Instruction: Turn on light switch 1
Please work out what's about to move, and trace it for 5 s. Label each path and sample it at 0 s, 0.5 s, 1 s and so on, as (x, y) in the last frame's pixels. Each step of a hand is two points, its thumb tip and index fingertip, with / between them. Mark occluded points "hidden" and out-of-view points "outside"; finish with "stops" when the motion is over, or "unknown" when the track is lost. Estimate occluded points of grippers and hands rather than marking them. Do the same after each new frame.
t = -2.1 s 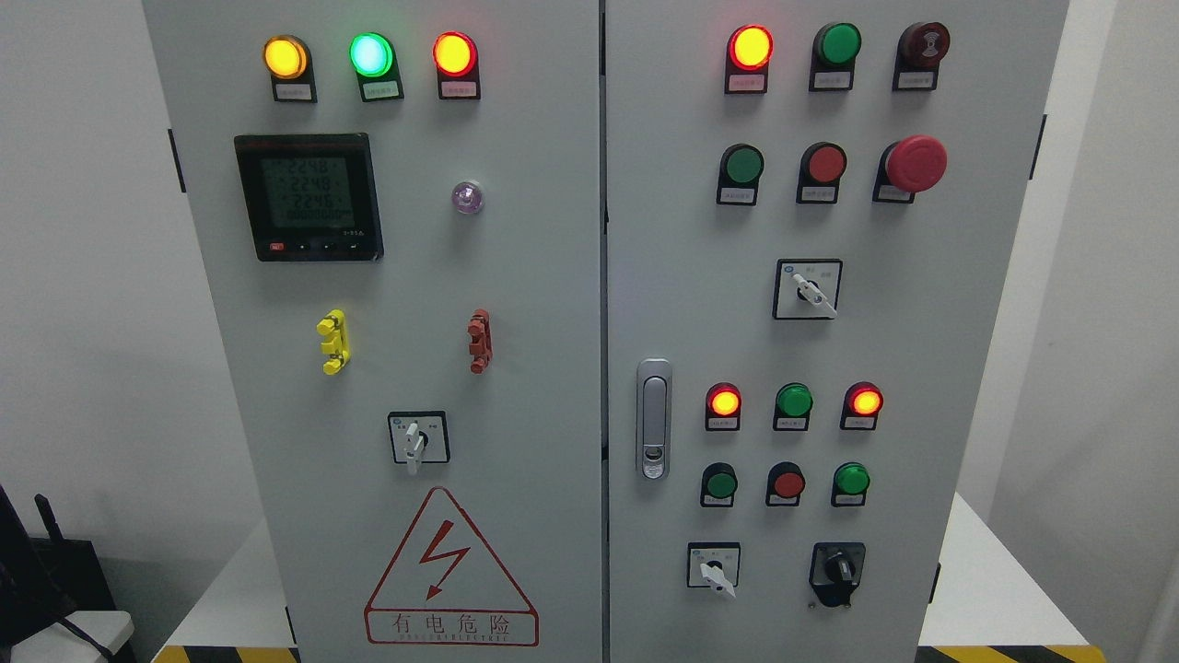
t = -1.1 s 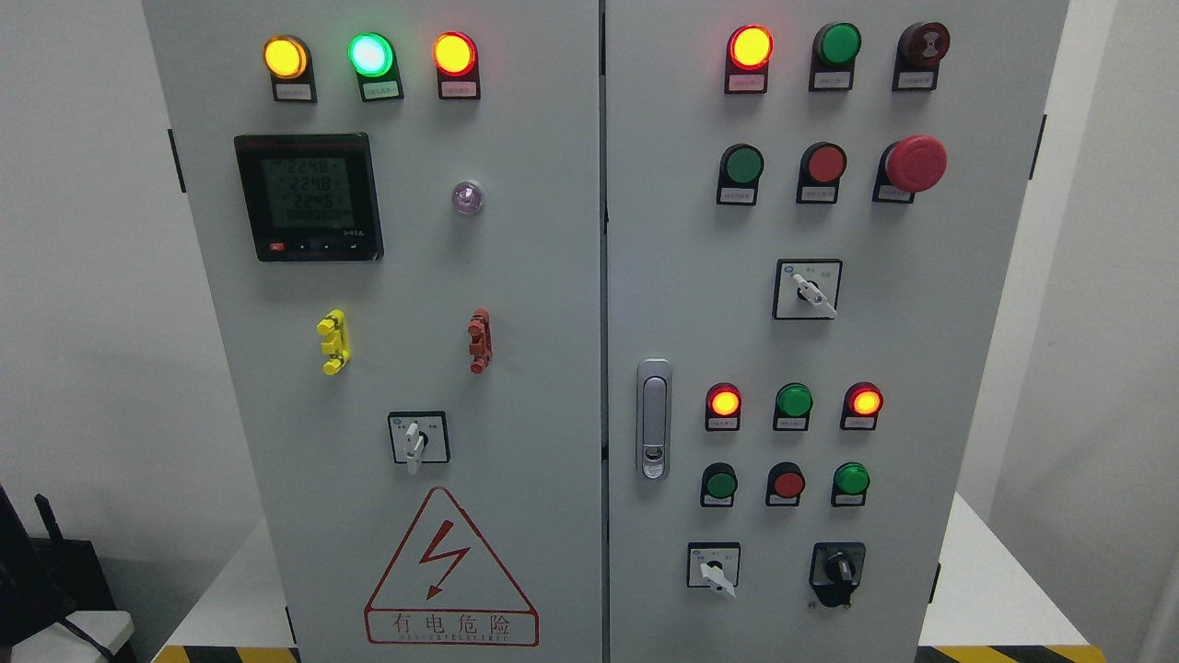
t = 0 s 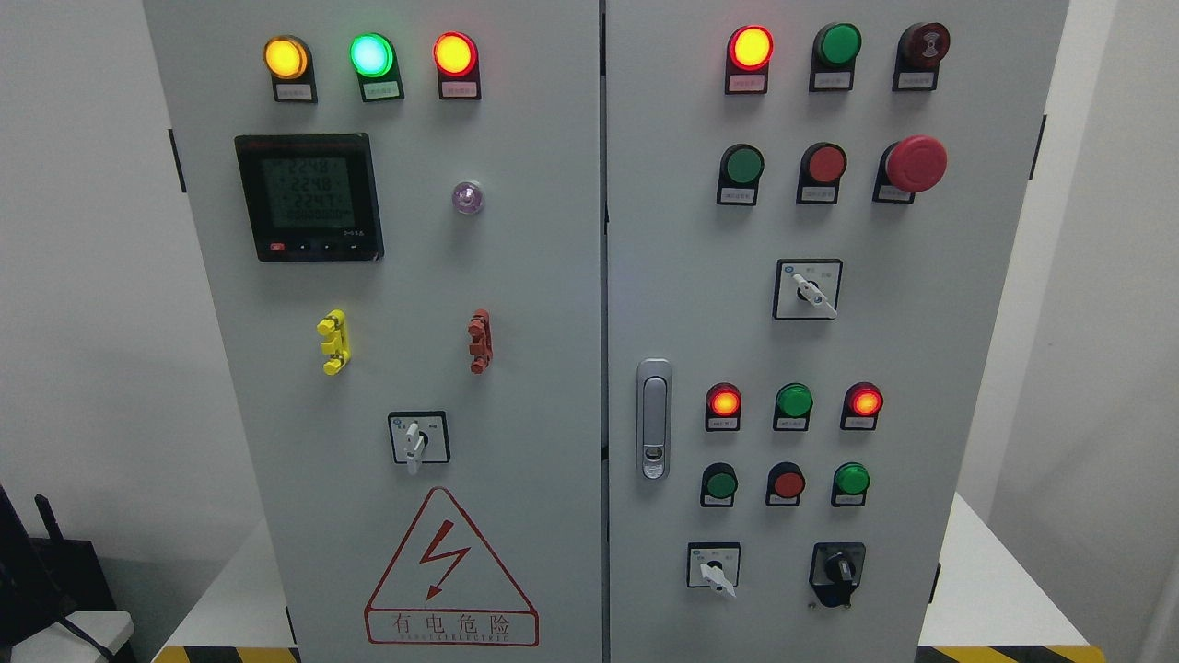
grey robot hand: outside outside outside outside outside outside outside outside (363, 643)/(335, 641) (390, 613)/(360, 615) (419, 574)/(385, 581)

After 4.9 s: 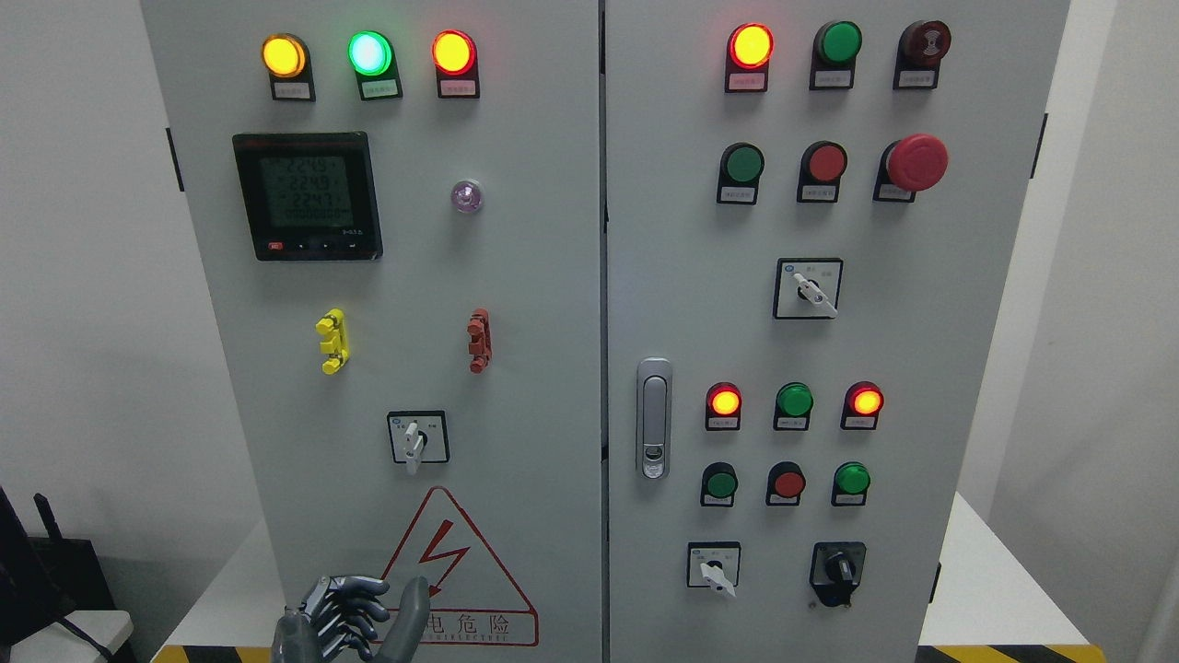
grey robot hand: (418, 582)/(385, 587) (422, 539)/(387, 548) (425, 503)/(390, 516) (429, 481)/(390, 489) (427, 466)/(391, 475) (429, 457)/(396, 469) (433, 448)/(401, 465) (435, 442)/(404, 461) stops

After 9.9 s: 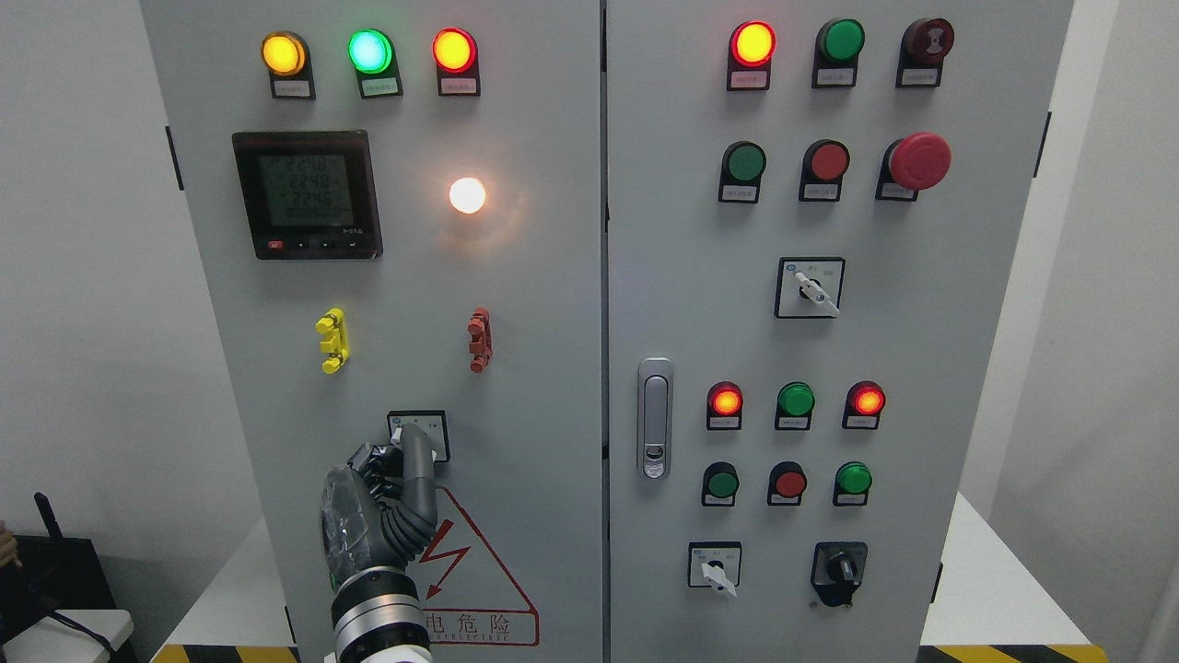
grey robot hand: (413, 429)/(396, 455) (408, 427)/(394, 455) (407, 425)/(393, 455) (415, 426)/(396, 458) (419, 433)/(399, 466) (417, 449)/(397, 480) (395, 510)/(374, 528) (380, 551)/(359, 560) outside outside outside
human hand: (4, 525)/(15, 540) (4, 527)/(20, 542) (4, 531)/(25, 543) (2, 544)/(27, 551) (1, 550)/(21, 553) outside outside outside outside outside outside

